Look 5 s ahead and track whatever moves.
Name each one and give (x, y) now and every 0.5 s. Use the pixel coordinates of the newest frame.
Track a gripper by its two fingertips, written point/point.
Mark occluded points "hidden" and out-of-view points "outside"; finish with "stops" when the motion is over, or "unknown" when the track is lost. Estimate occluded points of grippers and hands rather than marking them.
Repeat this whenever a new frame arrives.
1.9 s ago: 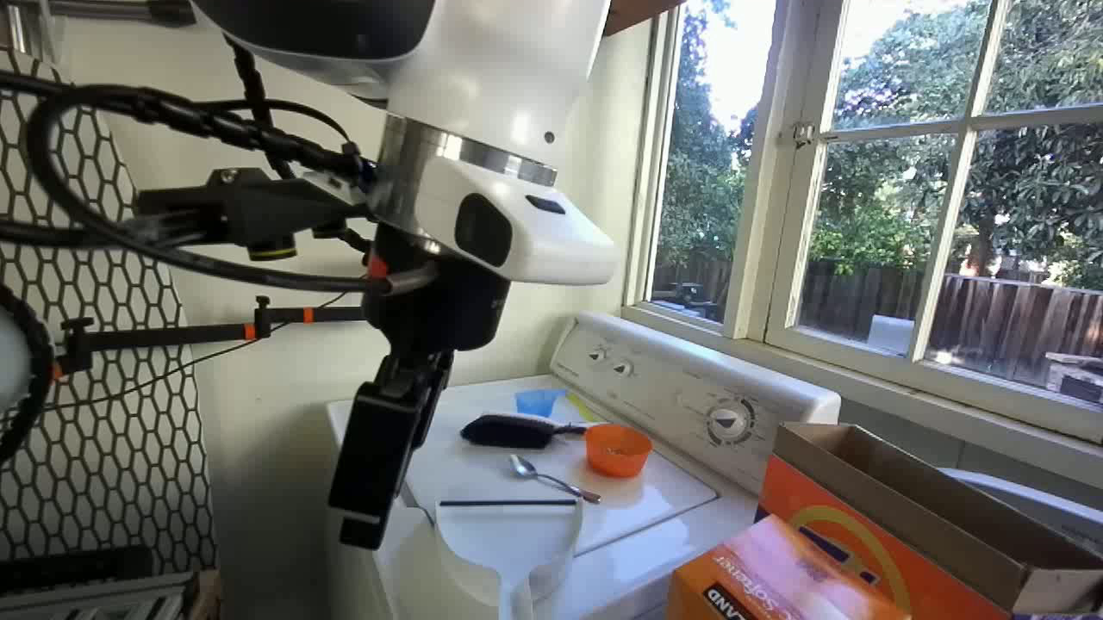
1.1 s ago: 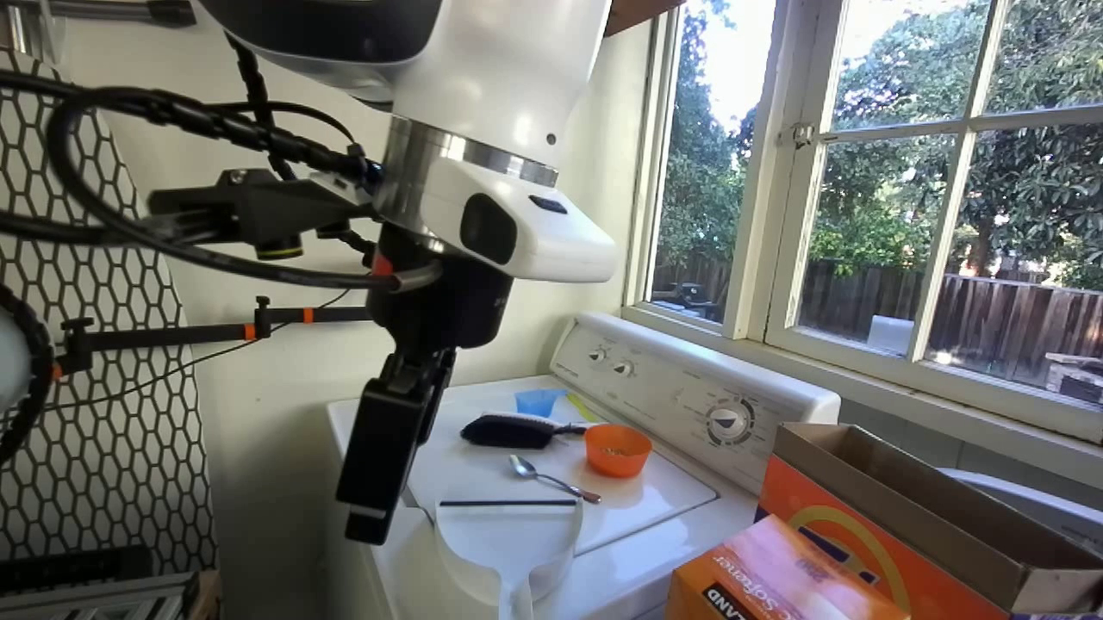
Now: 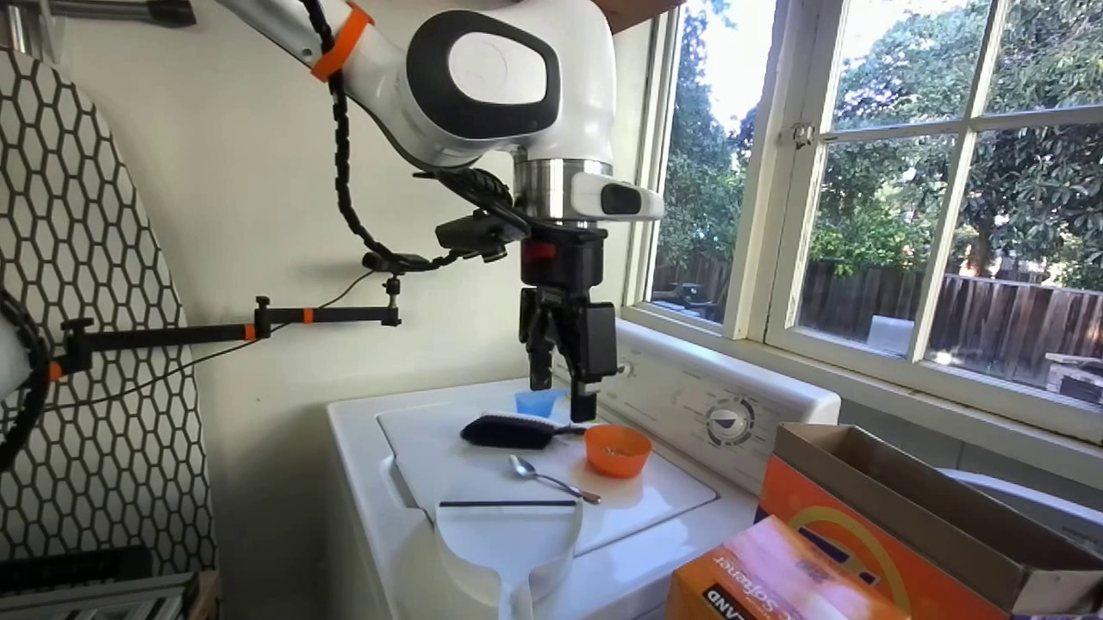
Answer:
gripper: (583, 421)/(543, 393) (587, 419)/(545, 391) (591, 415)/(549, 388) (627, 382)/(581, 365) (620, 404)/(575, 385) (616, 411)/(574, 390) (625, 417)/(590, 394) (630, 426)/(596, 405) (624, 436)/(591, 417) (621, 442)/(588, 422) (632, 437)/(603, 417)

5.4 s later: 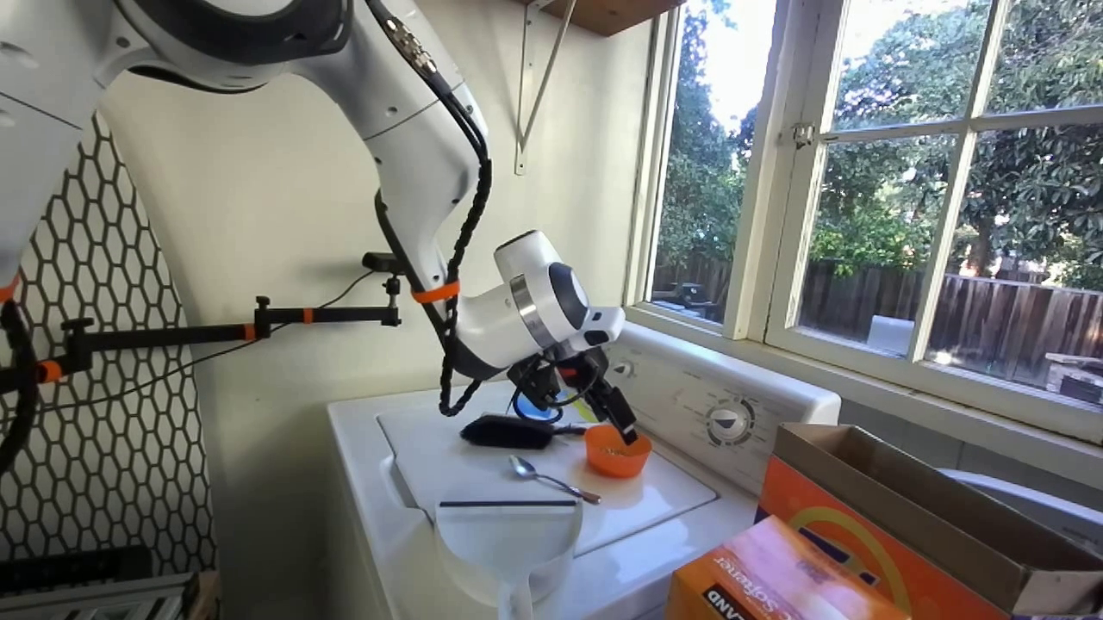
orange plastic bowl: (617, 451) (617, 451) (617, 451) (617, 451) (617, 451) (620, 452) (624, 452) (631, 446) (619, 431) (597, 425) (586, 422)
gripper: (632, 439)/(605, 419) (632, 453)/(609, 430) (634, 459)/(613, 436) (633, 464)/(621, 449) (631, 469)/(619, 454) (628, 462)/(627, 460) (639, 457)/(639, 456) (650, 442)/(649, 441) (639, 424)/(637, 423) (619, 412)/(618, 411) (609, 405)/(607, 405)

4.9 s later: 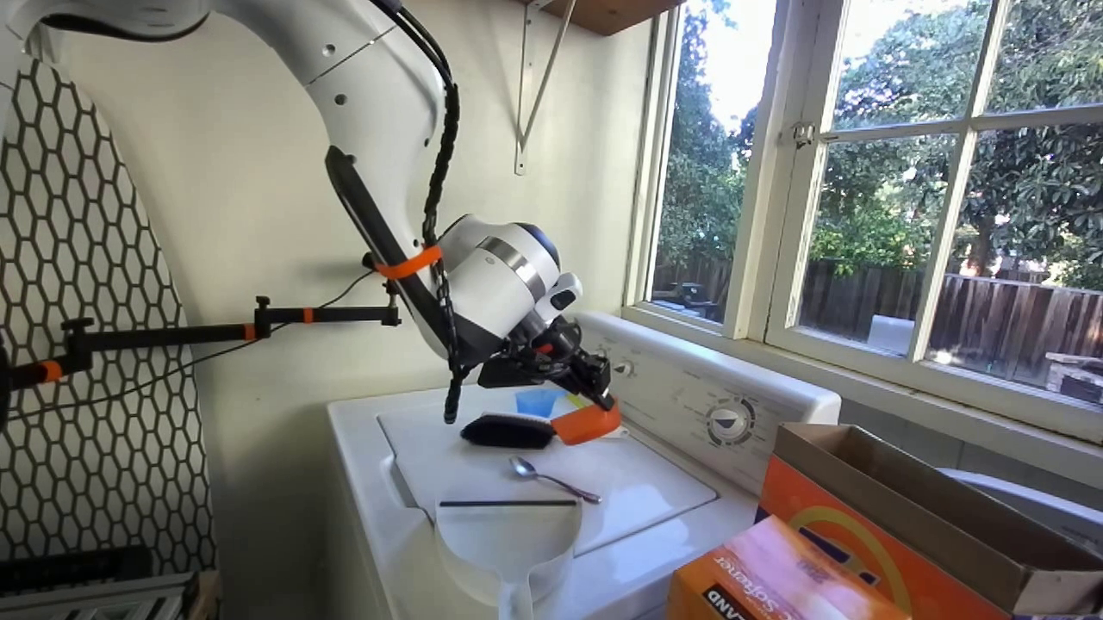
orange plastic bowl: (586, 422) (585, 423) (572, 420) (566, 419) (562, 419) (560, 418) (559, 417) (557, 416) (553, 415) stops
gripper: (610, 405)/(608, 405) (607, 403)/(605, 403) (595, 398)/(593, 399) (587, 394)/(585, 395) (583, 392)/(582, 393) (583, 392)/(582, 393) (584, 390)/(582, 391) (576, 383)/(574, 384) (574, 381)/(572, 382) (569, 379)/(568, 381) (565, 383)/(563, 385)

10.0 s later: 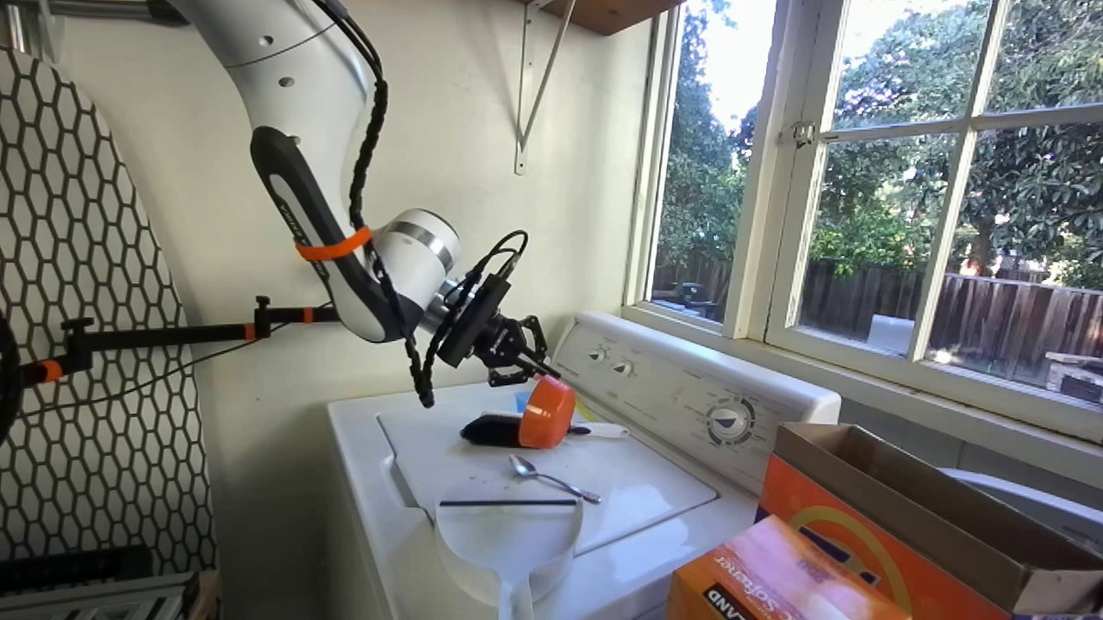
orange plastic bowl: (546, 412) (548, 410) (548, 412) (548, 411) (548, 409) (548, 409) (549, 410) (550, 410) (558, 413) (566, 417) (573, 420)
gripper: (558, 375)/(556, 378) (559, 373)/(558, 375) (560, 376)/(558, 378) (559, 375)/(558, 377) (558, 372)/(557, 374) (556, 373)/(555, 376) (557, 373)/(555, 375) (558, 373)/(556, 375) (559, 373)/(557, 375) (575, 374)/(574, 377) (587, 385)/(585, 387)

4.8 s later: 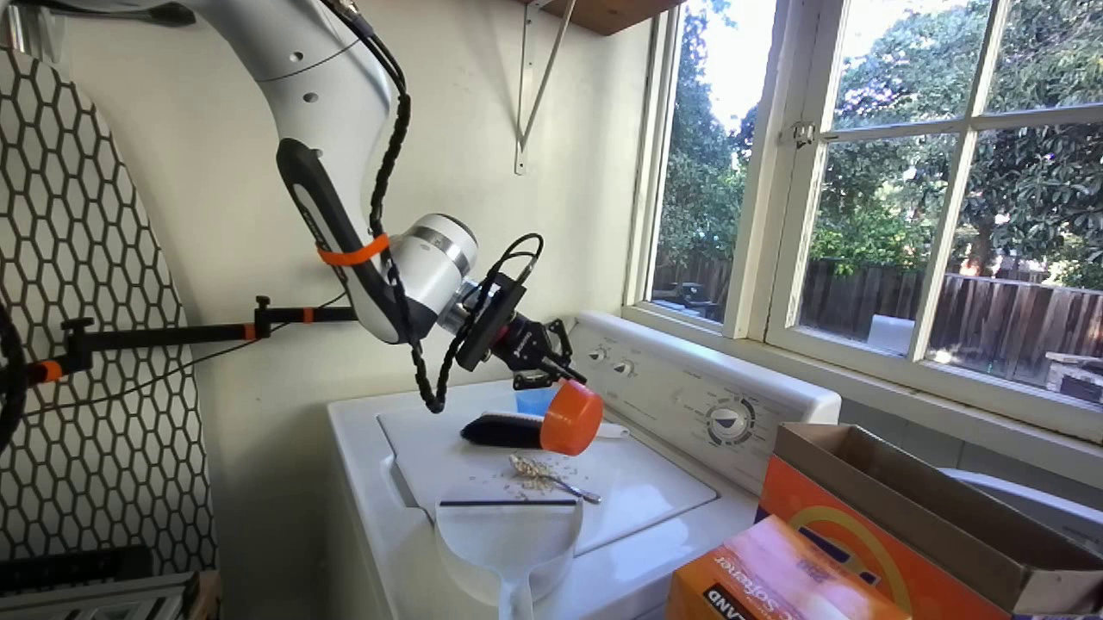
orange plastic bowl: (570, 419) (576, 423) (582, 427) (589, 428) (592, 428) (592, 430) (599, 439) (614, 450) (624, 454) (628, 458) (631, 462)
gripper: (584, 380)/(583, 382) (592, 394)/(590, 396) (603, 400)/(602, 401) (609, 406)/(608, 407) (612, 411)/(611, 411) (611, 421)/(609, 421) (616, 435)/(615, 434) (632, 449)/(631, 448) (643, 454)/(641, 453) (646, 461)/(644, 460) (650, 466)/(642, 458)

